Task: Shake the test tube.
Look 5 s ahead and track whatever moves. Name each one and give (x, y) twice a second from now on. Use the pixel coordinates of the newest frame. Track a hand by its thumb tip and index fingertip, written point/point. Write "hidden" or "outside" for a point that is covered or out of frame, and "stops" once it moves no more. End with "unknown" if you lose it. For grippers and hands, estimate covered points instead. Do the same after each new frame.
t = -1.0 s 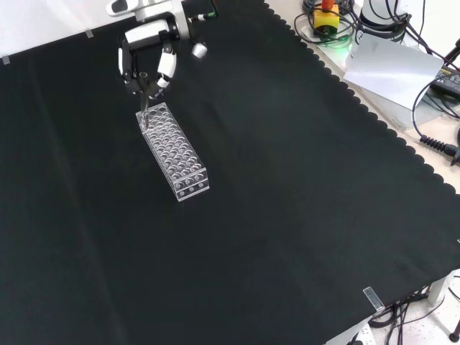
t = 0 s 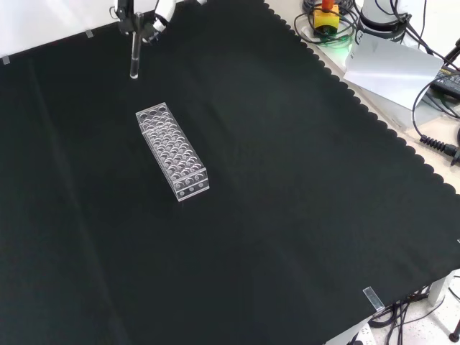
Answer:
clear test tube: (136, 46) (136, 12) hidden hidden (147, 29) (147, 38) (148, 51) (145, 35) (146, 8) hidden hidden
white robot hand: (144, 37)/(129, 29) (146, 7)/(130, 5) outside outside (153, 23)/(139, 16) (154, 31)/(140, 23) (155, 43)/(140, 36) (152, 28)/(137, 21) outside outside outside

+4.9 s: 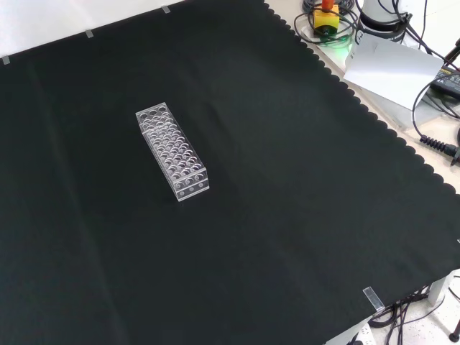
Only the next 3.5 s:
clear test tube: hidden (143, 10) (158, 47) (148, 40) (139, 25) hidden hidden hidden
white robot hand: outside (149, 8)/(135, 1) (166, 42)/(150, 36) (156, 35)/(140, 28) (147, 21)/(131, 14) outside outside outside

